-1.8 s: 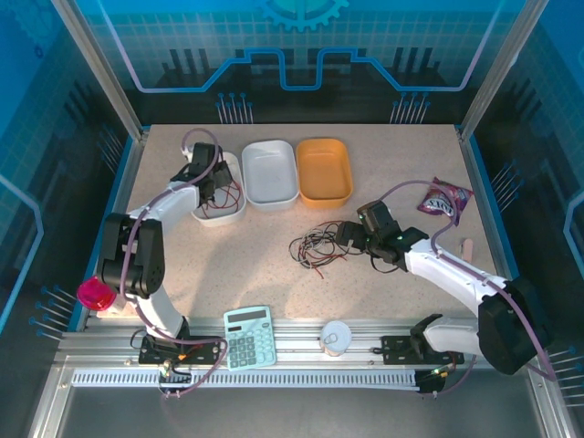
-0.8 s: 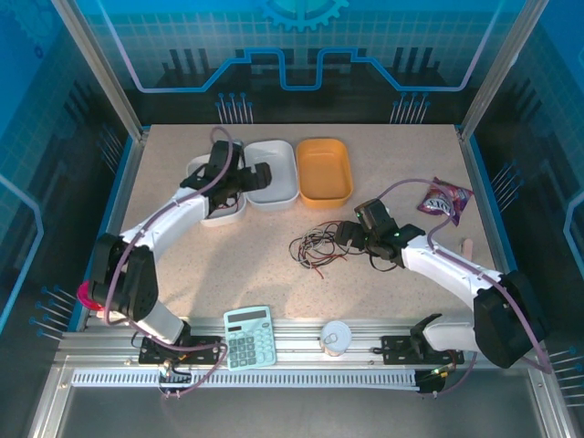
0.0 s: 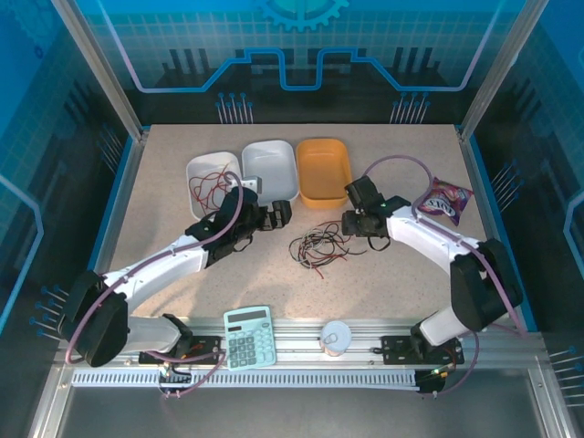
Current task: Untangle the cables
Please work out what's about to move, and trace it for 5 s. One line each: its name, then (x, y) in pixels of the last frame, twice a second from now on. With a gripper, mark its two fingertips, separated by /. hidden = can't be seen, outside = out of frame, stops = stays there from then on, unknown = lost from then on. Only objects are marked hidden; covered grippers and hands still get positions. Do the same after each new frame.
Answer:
red cable: (321, 246) (321, 246) (321, 246) (324, 247) (331, 233) (327, 230) (324, 230) (322, 229) (319, 226) (314, 219) (305, 209)
black cable: (321, 244) (321, 244) (321, 244) (323, 243) (331, 237) (330, 237) (326, 238) (324, 238) (322, 239) (322, 245) (323, 251)
black cable: (316, 248) (316, 248) (316, 248) (318, 247) (326, 243) (327, 242) (324, 243) (322, 243) (320, 245) stops
coiled black cable: (323, 252) (323, 252) (323, 252) (324, 252) (330, 250) (330, 249) (327, 249) (326, 249) (326, 253) (328, 260) (330, 268)
white cable: (318, 244) (318, 244) (318, 244) (319, 244) (329, 239) (326, 239) (320, 241) (319, 241) (317, 244) (318, 250) (321, 258)
robot's left gripper: (255, 209)/(285, 206) (251, 211)/(281, 207) (251, 211)/(281, 207) (251, 211)/(281, 207) (257, 209)/(286, 207) (280, 205)/(305, 215) (296, 200)/(313, 217) (309, 202)/(319, 214) (318, 207)/(318, 207) (312, 195)/(312, 195) (295, 180)/(295, 181)
robot's right gripper: (350, 226)/(367, 226) (343, 227)/(357, 226) (346, 230)/(352, 229) (357, 232)/(357, 232) (364, 217)/(365, 216) (351, 210)/(352, 210) (338, 213)/(339, 212) (334, 215)/(335, 214) (333, 217)/(343, 211) (331, 224)/(355, 215) (332, 222)/(364, 214)

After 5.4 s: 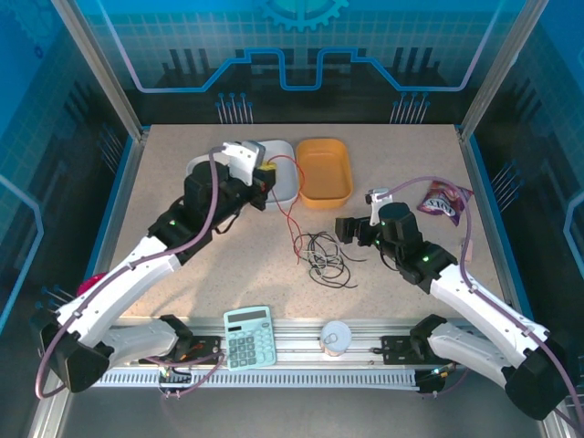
red cable: (289, 203) (229, 171) (224, 173) (219, 176) (215, 179) (216, 184) (217, 188) stops
robot's left gripper: (274, 166)/(274, 166) (210, 139)/(210, 139) (189, 134)/(190, 134) (180, 141)/(180, 140) (188, 153)/(188, 153) (203, 161)/(203, 161) (212, 171)/(212, 171) (214, 173)/(214, 173) (213, 181)/(213, 181) (210, 184)/(218, 184) (196, 169)/(218, 167)
robot's right gripper: (341, 219)/(372, 214) (345, 220)/(377, 216) (347, 221)/(379, 218) (347, 221)/(379, 218) (348, 221)/(380, 219) (349, 222)/(381, 220) (350, 222)/(382, 220) (350, 222)/(382, 220) (351, 225)/(383, 223) stops

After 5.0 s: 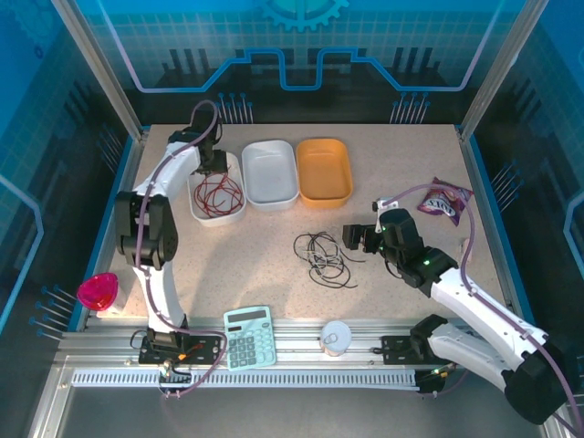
black cable: (324, 252) (324, 252) (324, 252) (324, 252) (324, 252) (324, 252) (324, 252) (324, 252) (325, 250) (330, 233) (337, 214)
white cable: (321, 260) (321, 260) (321, 260) (321, 260) (321, 260) (321, 260) (321, 260) (321, 260) (322, 258) (324, 252) (325, 247)
robot's left gripper: (196, 169)/(218, 168) (191, 174)/(225, 169) (250, 214)/(281, 209) (246, 237)/(275, 228) (246, 237)/(275, 228) (246, 238)/(275, 228) (245, 237)/(273, 227) (244, 237)/(272, 227) (244, 237)/(272, 227) (252, 234)/(280, 227) (271, 226)/(297, 226)
robot's right gripper: (349, 227)/(381, 225) (347, 227)/(377, 226) (342, 234)/(369, 233) (319, 232)/(333, 228) (311, 235)/(319, 232) (310, 241)/(318, 237) (306, 242)/(314, 238) (310, 239)/(317, 236) (314, 238)/(315, 238) (327, 213)/(328, 213) (342, 202)/(344, 201)

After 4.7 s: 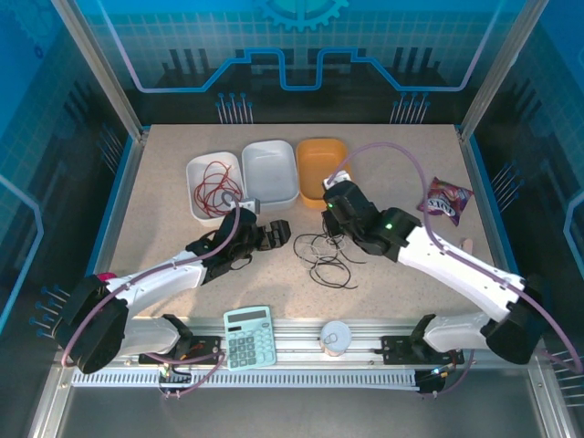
black cable: (334, 224) (339, 208) (334, 205) (329, 202) (324, 198) (320, 195) (311, 186) (306, 182) (305, 184) (294, 179) (279, 171)
white cable: (325, 248) (325, 245) (322, 245) (320, 244) (317, 242) (315, 240) (314, 235) (312, 232) (315, 231) (325, 235) (338, 240)
robot's left gripper: (258, 231)/(285, 227) (279, 220)/(303, 223) (310, 212)/(320, 219) (324, 216)/(324, 216) (318, 207)/(318, 208) (316, 203)/(316, 203) (307, 190)/(307, 190) (304, 189)/(304, 189) (302, 189)/(303, 189) (289, 186)/(290, 186) (266, 171)/(267, 171)
robot's right gripper: (335, 207)/(336, 207) (345, 204)/(347, 204) (335, 205)/(337, 205) (330, 207)/(333, 206) (332, 220)/(347, 216) (326, 229)/(342, 224) (315, 240)/(333, 232) (298, 227)/(318, 215) (322, 218)/(322, 218) (352, 224)/(352, 224) (368, 228)/(369, 227)

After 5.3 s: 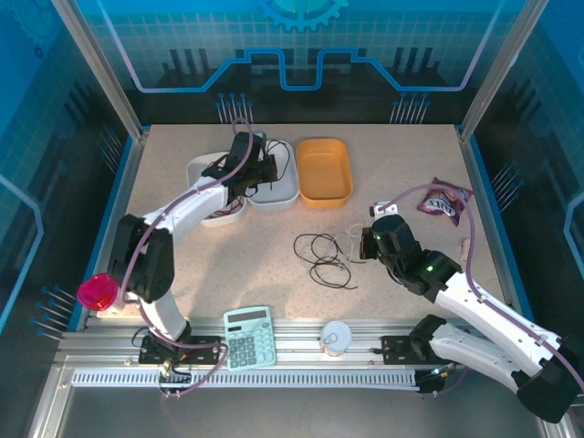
black cable: (271, 167) (272, 172) (274, 181) stops
black cable: (320, 248) (320, 248) (320, 248) (320, 248) (320, 248) (320, 248) (320, 248) (320, 248) (320, 246) (319, 243) (318, 235)
robot's left gripper: (270, 167)/(271, 167) (271, 172)/(271, 172) (259, 174)/(267, 173) (253, 176)/(275, 173) (279, 213)/(306, 217) (287, 231)/(304, 235) (296, 228)/(306, 233) (294, 231)/(303, 237) (294, 235)/(303, 241) (295, 235)/(296, 236) (295, 224)/(295, 224)
robot's right gripper: (368, 229)/(368, 229) (367, 230)/(368, 230) (366, 228)/(366, 228) (366, 229)/(366, 229) (368, 231)/(370, 231) (365, 241)/(371, 241) (352, 243)/(385, 244) (354, 242)/(387, 244) (354, 241)/(388, 244) (354, 241)/(387, 244) (349, 243)/(382, 245)

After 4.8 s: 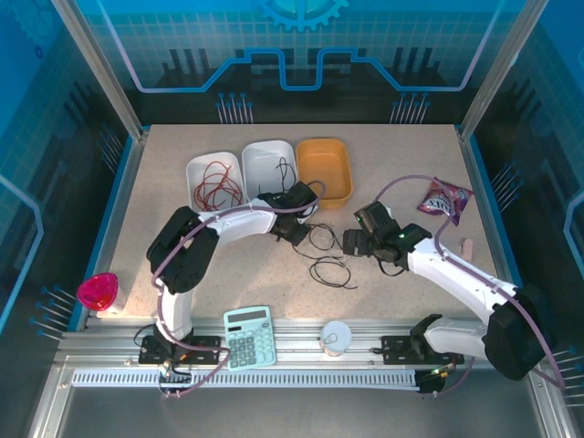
black cable: (318, 241) (317, 226) (321, 222) (326, 217) (329, 215) (325, 223) (324, 225) (325, 228) (323, 230) (318, 223) (304, 181)
white cable: (338, 246) (331, 245) (331, 244) (331, 244) (336, 244) (350, 246) (331, 245) (329, 246) (329, 250) stops
robot's left gripper: (294, 233)/(294, 233) (293, 216)/(294, 216) (297, 205)/(298, 205) (307, 196)/(307, 197) (309, 196)/(309, 196) (307, 196)/(308, 196) (308, 197)/(309, 197) (310, 201)/(310, 202) (301, 200)/(301, 201) (292, 183)/(292, 183) (267, 150)/(267, 150)
robot's right gripper: (352, 242)/(385, 244) (344, 236)/(376, 239) (339, 228)/(370, 232) (343, 226)/(373, 230) (357, 223)/(386, 227) (371, 229)/(394, 236) (341, 233)/(359, 233) (327, 231)/(345, 227) (329, 238)/(345, 236) (327, 237)/(346, 235) (340, 238)/(369, 237)

